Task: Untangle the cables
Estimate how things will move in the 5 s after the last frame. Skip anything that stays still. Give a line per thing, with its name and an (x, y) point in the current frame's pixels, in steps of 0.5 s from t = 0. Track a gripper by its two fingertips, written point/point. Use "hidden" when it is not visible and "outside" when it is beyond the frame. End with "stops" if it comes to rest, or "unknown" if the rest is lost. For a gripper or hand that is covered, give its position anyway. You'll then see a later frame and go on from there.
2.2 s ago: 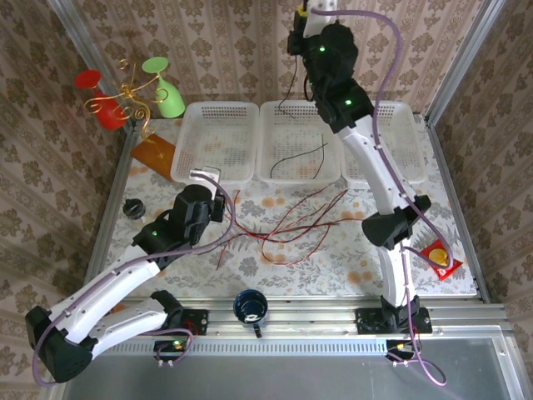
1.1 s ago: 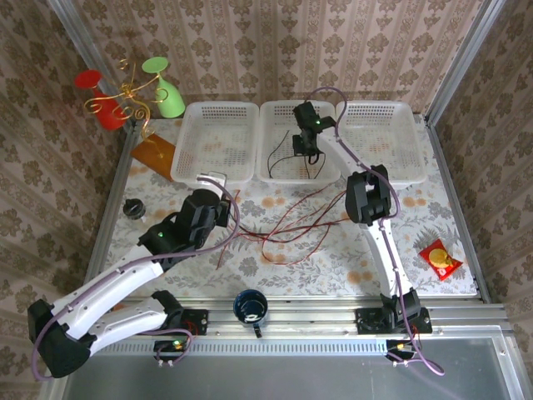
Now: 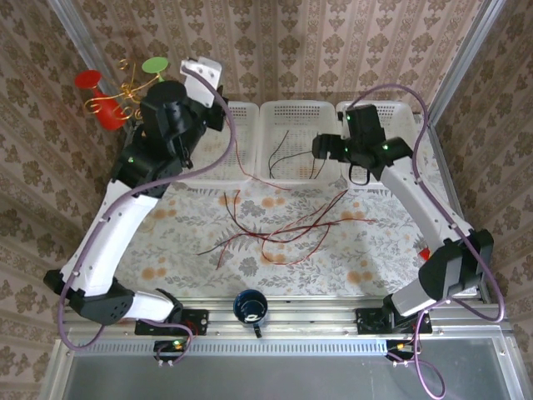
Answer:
red cable: (243, 157) (224, 130) (220, 120) (217, 110) (205, 97) (188, 113) (204, 143) (219, 157) stops
robot's left gripper: (214, 82)/(214, 83) (194, 21)/(194, 21) (175, 2)/(176, 2) (181, 20)/(181, 20) outside (158, 4)/(159, 4) (200, 83)/(200, 83) (222, 143)/(222, 143) (213, 153)/(226, 158) (199, 131)/(225, 138) (205, 127)/(231, 138)
robot's right gripper: (318, 145)/(344, 148) (325, 167)/(351, 172) (329, 170)/(355, 175) (332, 170)/(358, 176) (332, 167)/(358, 173) (331, 169)/(358, 174) (331, 176)/(357, 181) (332, 178)/(358, 184) (334, 182)/(360, 187) (335, 184)/(362, 189) (340, 187)/(366, 195)

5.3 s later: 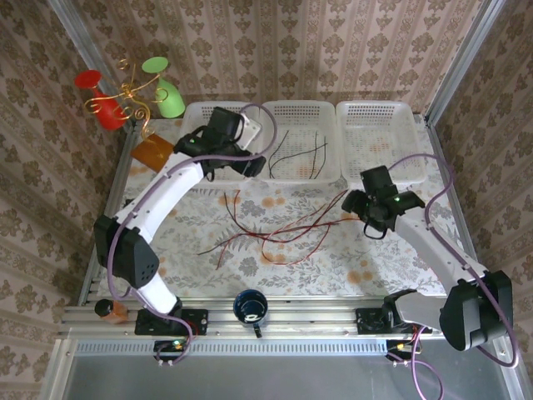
red cable: (295, 238) (295, 238) (295, 238) (295, 238) (297, 235) (300, 229) (299, 225) (298, 224) (297, 224) (296, 221) (296, 219)
white cable: (295, 239) (295, 239) (295, 239) (295, 239) (297, 236) (301, 232) (301, 228) (300, 227) (300, 227) stops
robot's left gripper: (234, 147)/(258, 162) (267, 188)/(286, 204) (268, 191)/(287, 207) (264, 195)/(284, 209) (273, 195)/(291, 210) (290, 201)/(305, 214) (317, 199)/(324, 205) (322, 203)/(328, 208) (320, 207)/(326, 212) (324, 205)/(324, 206) (321, 203)/(322, 203)
robot's right gripper: (350, 205)/(371, 217) (339, 228)/(351, 236) (323, 231)/(333, 234) (323, 234)/(329, 236) (327, 233)/(327, 233) (333, 203)/(334, 203) (330, 197)/(330, 197) (325, 197)/(326, 197) (327, 194)/(327, 194) (325, 189)/(329, 191) (337, 178)/(348, 185)

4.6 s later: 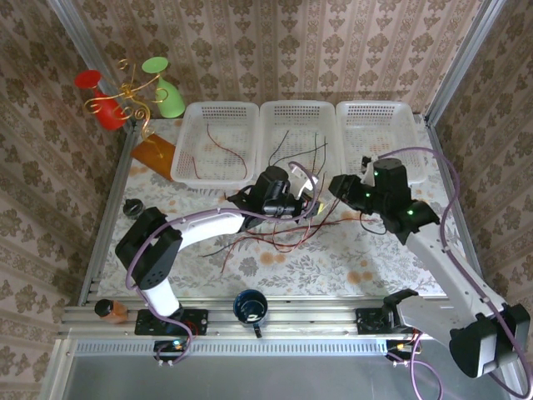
red cable: (296, 220) (296, 219) (295, 217) (297, 205) (301, 189) (303, 183) (272, 171) (239, 170) (214, 178) (193, 177) (189, 157)
white cable: (300, 223) (300, 222) (300, 221) (308, 211) (321, 199) (338, 195) (346, 185) (362, 189) (386, 194) (404, 206) (404, 216)
robot's left gripper: (322, 205)/(322, 205) (322, 202)/(322, 202) (321, 201)/(321, 202) (312, 185)/(312, 185) (284, 163)/(285, 163) (262, 156)/(262, 156) (221, 147)/(221, 147) (158, 147)/(158, 147) (124, 158)/(125, 158) (104, 170)/(105, 170) (134, 162)/(134, 162)
robot's right gripper: (330, 184)/(336, 188) (335, 184)/(345, 193) (329, 197)/(329, 197) (339, 192)/(339, 192) (351, 179)/(351, 179) (362, 175)/(363, 175) (389, 174)/(389, 175) (420, 180)/(420, 180) (445, 194)/(445, 194) (459, 210)/(460, 211) (445, 204)/(445, 204)

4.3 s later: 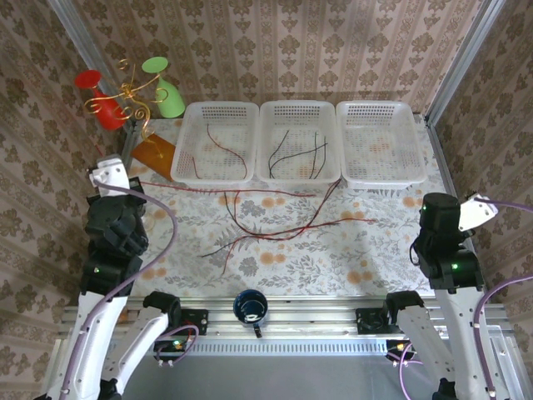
red cable: (195, 185) (190, 165) (186, 145) (191, 116) (199, 101) (217, 153) (220, 162) stops
white cable: (404, 202) (404, 212) (405, 221) (404, 198) (410, 155) (416, 149) (417, 145) (417, 141) (403, 127) (392, 116) (393, 102)
robot's left gripper: (109, 167)/(109, 167) (118, 168)/(118, 168) (151, 136)/(151, 136) (163, 50)/(164, 50) (183, 28)/(183, 29) (213, 124)/(213, 124) (221, 155)/(221, 155) (214, 135)/(230, 139) (213, 123)/(233, 128) (237, 161)/(257, 169) (233, 175)/(254, 181)
robot's right gripper: (456, 206)/(456, 206) (450, 210)/(451, 210) (439, 189)/(440, 189) (433, 162)/(434, 162) (449, 121)/(449, 122) (454, 112)/(454, 112) (456, 108)/(456, 108) (455, 105)/(455, 105) (456, 66)/(456, 66) (444, 14)/(445, 14) (446, 1)/(446, 2)

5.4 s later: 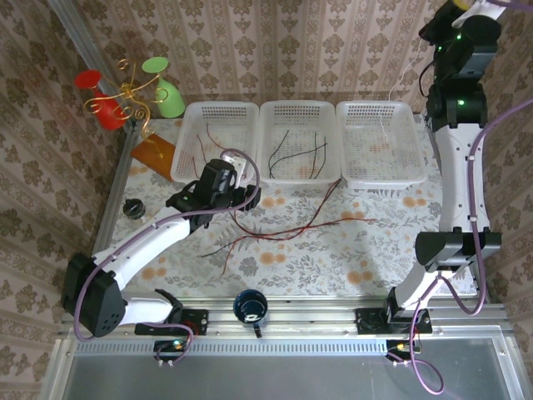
white cable: (401, 82) (384, 128) (376, 157) stops
robot's left gripper: (235, 184)/(256, 190) (239, 186)/(260, 192) (243, 189)/(264, 195) (244, 191)/(266, 199) (242, 196)/(263, 204) (241, 212)/(261, 220) stops
robot's right gripper: (454, 1)/(454, 1) (389, 111)/(389, 111) (390, 148)/(391, 148) (379, 147)/(401, 154) (379, 149)/(406, 161) (362, 219)/(378, 229) (335, 222)/(341, 228) (313, 220)/(319, 224) (310, 216)/(315, 219) (311, 217)/(314, 219) (318, 217)/(319, 217)

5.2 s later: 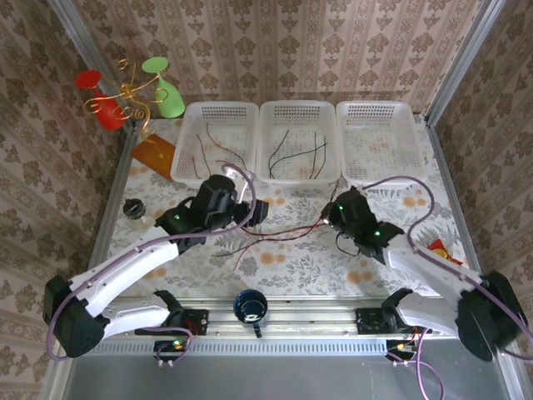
red cable: (289, 220) (289, 214) (286, 211) (282, 209) stops
black cable: (289, 227) (296, 218) (296, 215) (290, 215) stops
robot's left gripper: (243, 196)/(265, 204) (249, 175)/(268, 181) (268, 173)/(284, 179) (284, 174)/(296, 177) (294, 172)/(304, 173) (282, 153)/(292, 150) (291, 145)/(297, 142) (294, 145)/(298, 142) stops
robot's right gripper: (326, 209)/(326, 209) (331, 196)/(332, 196) (318, 196)/(318, 196) (312, 198)/(312, 198) stops

